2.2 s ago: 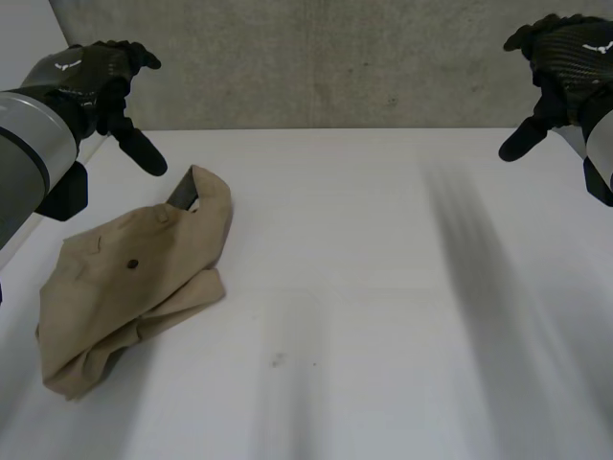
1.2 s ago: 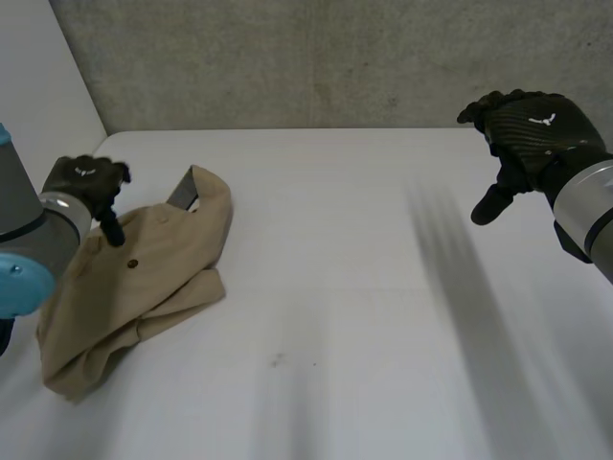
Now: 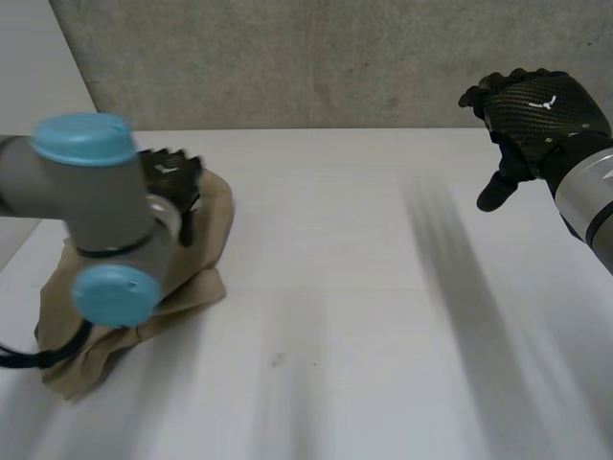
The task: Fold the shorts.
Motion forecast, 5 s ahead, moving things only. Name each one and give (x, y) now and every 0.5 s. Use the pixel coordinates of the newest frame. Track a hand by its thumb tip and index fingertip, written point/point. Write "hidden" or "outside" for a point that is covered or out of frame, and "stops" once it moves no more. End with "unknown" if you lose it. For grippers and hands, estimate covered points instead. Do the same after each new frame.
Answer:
khaki shorts: (134, 278) (156, 263) (276, 277) (305, 282) (305, 282) (299, 279) (328, 261) (330, 261) (332, 262) (332, 264) (322, 110)
left robot hand: (186, 241)/(199, 169) (203, 215)/(210, 179) (370, 309)/(414, 243) (313, 346)/(348, 260) (193, 359)/(205, 261) (188, 385)/(199, 292) (216, 338)/(227, 256) (224, 305)/(231, 255) (219, 273)/(227, 244) (198, 242)/(209, 216) (185, 112)/(189, 82)
right robot hand: (483, 205)/(462, 103) (478, 215)/(456, 116) (524, 176)/(513, 67) (472, 216)/(440, 121) (394, 279)/(330, 206) (381, 268)/(360, 244) (420, 221)/(411, 196) (423, 225)/(416, 199) (434, 226)/(425, 199) (457, 225)/(440, 195) (463, 107)/(452, 77)

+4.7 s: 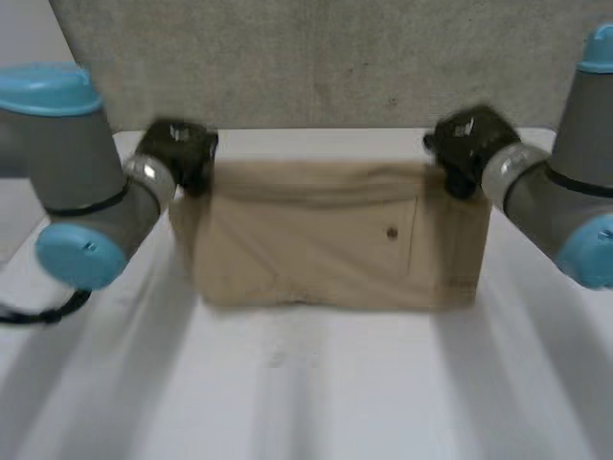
khaki shorts: (333, 233) (314, 29) (331, 226) (332, 230) (333, 233) (333, 237) (331, 244) (329, 251) (327, 258) (309, 302) (309, 302)
left robot hand: (198, 190)/(211, 163) (176, 60)/(175, 29) (205, 294)/(220, 240) (209, 301)/(224, 254) (213, 308)/(227, 268) (216, 314)/(231, 283) (206, 328)/(221, 298) (195, 342)/(212, 313) (185, 356)/(202, 329) (185, 267)/(223, 190) (220, 247)/(242, 206)
right robot hand: (454, 191)/(439, 163) (469, 52)/(462, 19) (437, 280)/(419, 241) (438, 281)/(423, 246) (440, 283)/(427, 251) (442, 285)/(431, 256) (447, 290)/(435, 263) (452, 296)/(440, 271) (457, 302)/(444, 278) (473, 343)/(449, 315) (470, 347)/(446, 320)

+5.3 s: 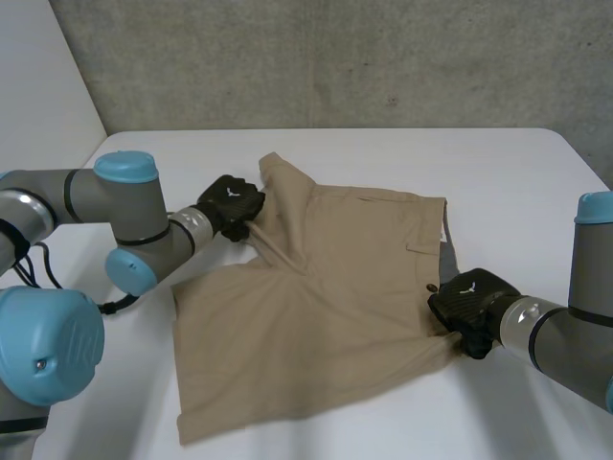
khaki shorts: (309, 302) (306, 294) (306, 292) (310, 283) (312, 282) (321, 278) (334, 305) (335, 264) (346, 264) (356, 264) (361, 264)
left robot hand: (241, 235)/(254, 216) (206, 240)/(224, 212) (196, 280)/(225, 214) (207, 416)/(235, 332) (217, 407)/(236, 350) (191, 376)/(212, 337) (165, 378)/(204, 323) (232, 221)/(245, 191) (230, 245)/(243, 195) (229, 269)/(240, 198) (229, 284)/(240, 197)
right robot hand: (467, 350)/(444, 323) (466, 348)/(443, 321) (458, 333)/(438, 306) (446, 295)/(436, 272) (447, 300)/(436, 276) (473, 314)/(455, 289) (514, 337)/(485, 306) (462, 236)/(448, 208) (487, 249)/(475, 223) (512, 261)/(502, 238) (521, 268)/(513, 243)

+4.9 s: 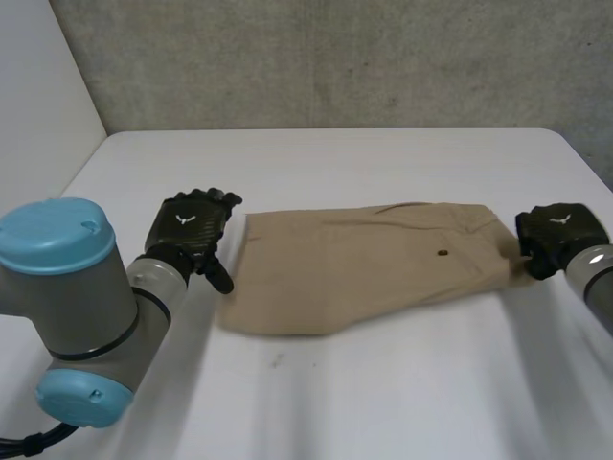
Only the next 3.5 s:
khaki shorts: (364, 264) (351, 264) (339, 265) (324, 268) (307, 274) (289, 280) stops
left robot hand: (227, 287)/(239, 200) (236, 272)/(246, 183) (245, 256)/(253, 165) (240, 240)/(246, 148) (215, 226)/(216, 133) (191, 211)/(187, 118) (203, 249)/(203, 163) (225, 301)/(231, 224)
right robot hand: (532, 271)/(524, 250) (477, 254)/(470, 215) (423, 237)/(416, 180) (371, 237)/(357, 168) (320, 265)/(291, 191) (270, 293)/(226, 214) (296, 297)/(261, 222) (341, 295)/(320, 226)

